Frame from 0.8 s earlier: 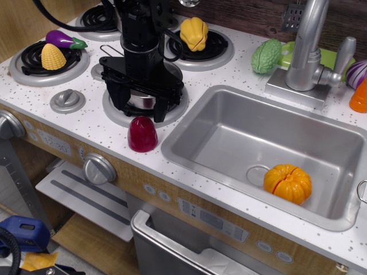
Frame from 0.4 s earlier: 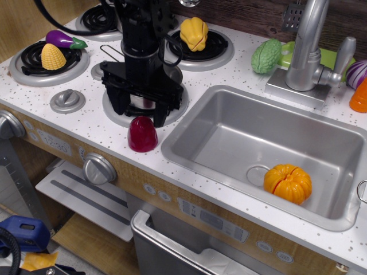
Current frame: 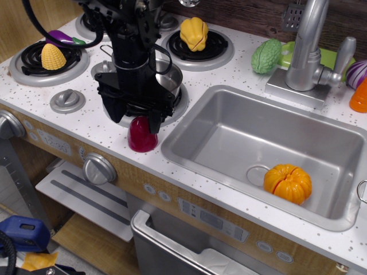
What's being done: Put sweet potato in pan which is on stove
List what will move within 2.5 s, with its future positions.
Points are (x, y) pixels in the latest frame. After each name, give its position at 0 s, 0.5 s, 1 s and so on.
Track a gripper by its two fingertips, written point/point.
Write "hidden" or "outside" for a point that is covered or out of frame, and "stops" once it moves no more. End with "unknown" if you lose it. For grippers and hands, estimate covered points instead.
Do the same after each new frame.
dark red toy sweet potato: (142, 135) (140, 134) (138, 133) (138, 112) (138, 91) (138, 71)
black gripper: (116, 121)/(154, 133) (119, 129)/(153, 139) (122, 137)/(152, 146) (123, 116)/(151, 125) (125, 94)/(151, 104) (126, 73)/(150, 83)

